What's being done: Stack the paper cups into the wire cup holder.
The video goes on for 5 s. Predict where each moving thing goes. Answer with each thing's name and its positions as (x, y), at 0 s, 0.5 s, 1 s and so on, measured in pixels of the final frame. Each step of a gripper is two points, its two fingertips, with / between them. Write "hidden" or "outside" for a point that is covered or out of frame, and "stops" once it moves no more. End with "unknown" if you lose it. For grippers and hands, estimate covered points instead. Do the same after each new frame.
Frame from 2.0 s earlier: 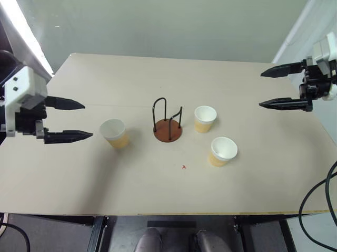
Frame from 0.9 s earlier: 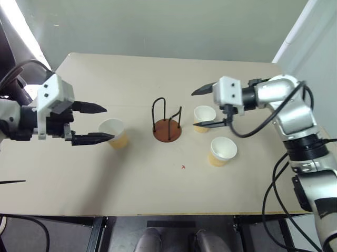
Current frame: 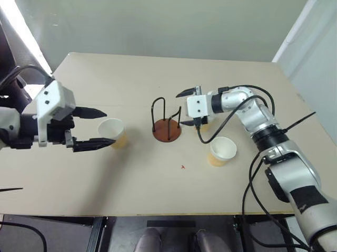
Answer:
wire cup holder with wooden base: (167, 122) (166, 121) (163, 119) (171, 137) (178, 156) (179, 160) stops
yellow and white paper cup: (222, 151) (222, 151) (222, 151) (222, 151) (222, 151) (222, 151) (222, 151) (222, 151) (222, 151) (222, 151) (216, 132)
left gripper: (107, 115)/(116, 141) (106, 114)/(116, 140) (114, 113)/(121, 141) (122, 131)/(123, 160) (134, 150)/(129, 180) (136, 152)/(131, 182) (141, 139)/(137, 169) (152, 128)/(151, 156) (153, 128)/(153, 158) (151, 128)/(151, 157) (146, 130)/(147, 159)
right gripper: (175, 97)/(179, 122) (174, 106)/(176, 111) (174, 108)/(176, 111) (184, 124)/(187, 127) (190, 141)/(193, 145) (191, 144)/(193, 148) (204, 123)/(220, 145) (224, 141)/(243, 170) (219, 144)/(236, 170) (222, 152)/(231, 164) (226, 136)/(224, 144)

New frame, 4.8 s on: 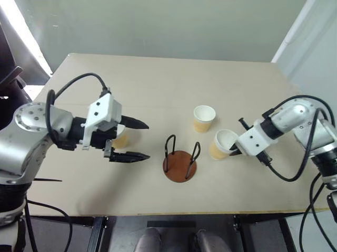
yellow and white paper cup: (224, 144) (205, 112) (189, 134) (185, 145) (181, 156) stops
yellow and white paper cup: (204, 119) hidden (204, 119) (204, 119) (204, 119) (204, 118) (203, 105) (194, 107) (186, 131) (179, 154) (179, 154)
left gripper: (149, 128)/(150, 157) (142, 133)/(143, 162) (142, 135)/(143, 164) (140, 134)/(141, 164) (138, 133)/(140, 163) (136, 133)/(140, 163) (134, 132)/(138, 162) (133, 131)/(136, 161) (134, 133)/(137, 163) (135, 134)/(138, 164) (120, 129)/(124, 157)
right gripper: (229, 150)/(230, 155) (222, 115)/(216, 127) (203, 137)/(201, 146) (201, 125)/(205, 141) (199, 114)/(209, 135) (202, 118)/(207, 131) (208, 109)/(207, 114) (208, 108)/(206, 117) (198, 123)/(204, 136) (189, 139)/(203, 155) (207, 117)/(221, 142)

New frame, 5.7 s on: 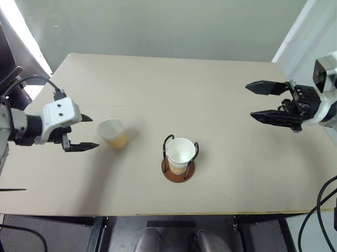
wire cup holder with wooden base: (179, 160) (179, 160) (179, 160) (186, 161) (186, 161) (186, 161) (185, 161) (183, 160) stops
yellow and white paper cup: (180, 154) (180, 154) (180, 154) (187, 154) (187, 154) (187, 154) (187, 154) (184, 154) stops
yellow and white paper cup: (114, 133) (114, 133) (114, 131) (157, 84) (182, 124) (186, 136) (189, 147) (184, 151) (184, 151) (182, 151) (181, 151)
left gripper: (93, 121)/(100, 145) (105, 123)/(109, 140) (115, 131)/(118, 137) (152, 84)/(158, 95) (177, 124)/(180, 134) (183, 136)/(182, 146) (189, 131)/(179, 148) (173, 107)/(164, 134) (100, 134)/(101, 153) outside outside
right gripper: (245, 87)/(250, 114) (246, 88)/(249, 115) (246, 90)/(248, 117) (250, 106)/(259, 138) (250, 124)/(258, 160) (250, 126)/(257, 163) (249, 123)/(255, 160) (250, 119)/(256, 152) (255, 120)/(259, 143) (291, 110)/(279, 120) outside

